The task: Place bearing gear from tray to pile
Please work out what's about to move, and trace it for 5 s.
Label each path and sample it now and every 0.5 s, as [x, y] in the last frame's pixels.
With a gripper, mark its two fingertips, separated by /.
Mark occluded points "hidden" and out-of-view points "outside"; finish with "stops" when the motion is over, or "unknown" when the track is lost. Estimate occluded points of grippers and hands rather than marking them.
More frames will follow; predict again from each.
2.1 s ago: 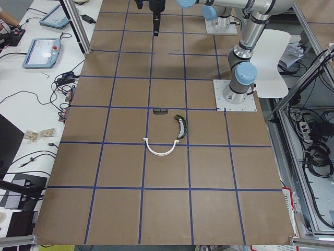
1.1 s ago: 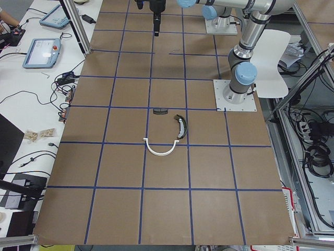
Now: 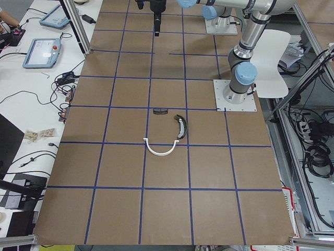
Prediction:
small black bearing gear: hidden hidden hidden hidden hidden hidden [147, 16] [152, 30] [157, 44] [161, 55] [161, 55]
robot's right gripper: outside outside outside outside outside outside [148, 16]/[149, 15] [153, 36]/[154, 35] [160, 49]/[161, 48] [161, 53]/[163, 50] [150, 39]/[153, 34]

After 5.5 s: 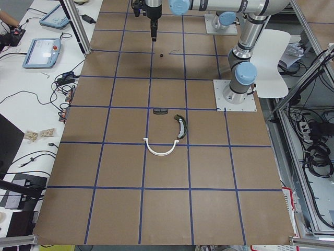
small black bearing gear: [161, 55] [161, 55] [161, 55] [161, 55] [161, 55] [161, 55] [161, 55] [161, 55] [161, 55] [158, 60] [153, 66]
robot's left gripper: [154, 41]/[155, 30] [153, 53]/[153, 43] [157, 58]/[156, 49] [162, 59]/[160, 50] [164, 60]/[161, 52] [164, 60]/[162, 52] [165, 61]/[163, 53] [163, 61]/[161, 54] [162, 60]/[162, 57] [161, 59]/[161, 56] [153, 63]/[153, 61]
robot's right gripper: [146, 17]/[147, 12] [150, 0]/outside outside outside outside outside outside outside outside outside outside

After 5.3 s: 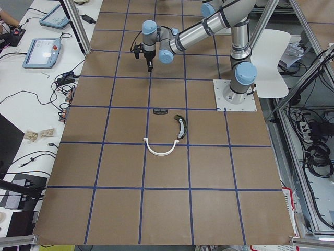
small black bearing gear: [150, 70] [151, 90] [153, 109] [154, 121] [156, 124] stops
robot's left gripper: [150, 72]/[149, 69] [148, 91]/[148, 89] [152, 112]/[152, 109] [155, 123]/[156, 119] [154, 125]/[156, 117] [153, 122]/[155, 110] [150, 99]/[150, 88] [148, 67]/[148, 55] [152, 49]/[152, 38] [150, 47]/[151, 36] [151, 47]/[151, 36]
robot's right gripper: outside outside outside outside outside outside outside outside outside [155, 11]/[154, 11] [155, 28]/[154, 27]

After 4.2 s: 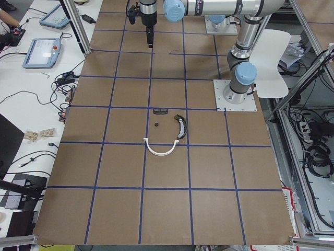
small black bearing gear: hidden hidden [158, 39] [159, 42] [161, 47] [164, 53] [165, 55] stops
robot's left gripper: [151, 48]/[151, 37] [150, 47]/[151, 36] [150, 47]/[151, 36] [151, 47]/[151, 36] [151, 47]/[151, 36] [151, 47]/[151, 36] [153, 45]/[152, 35] [161, 49]/[159, 40] [170, 58]/[167, 50] [169, 60]/[166, 52] [167, 60]/[164, 52]
robot's right gripper: [155, 5]/[154, 5] [155, 19]/[154, 19] [157, 35]/[156, 34] [162, 46]/[161, 45] [166, 54]/[166, 52] [165, 54]/[163, 51] [156, 36]/[155, 31] [157, 10]/[159, 5] outside outside outside

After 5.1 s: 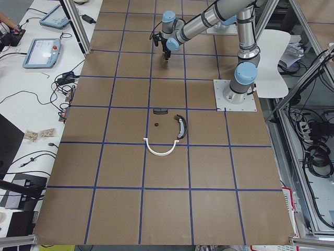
small black bearing gear: [165, 55] [165, 55] [163, 60] [156, 74] [153, 92] [155, 114] [155, 119] stops
robot's left gripper: [167, 60]/[164, 53] [166, 59]/[165, 56] [163, 58]/[162, 55] [154, 72]/[152, 69] [152, 95]/[152, 92] [157, 116]/[157, 113] [157, 121]/[157, 116] [152, 121]/[153, 109] [149, 96]/[150, 84] [152, 51]/[151, 41] [160, 34]/[161, 24]

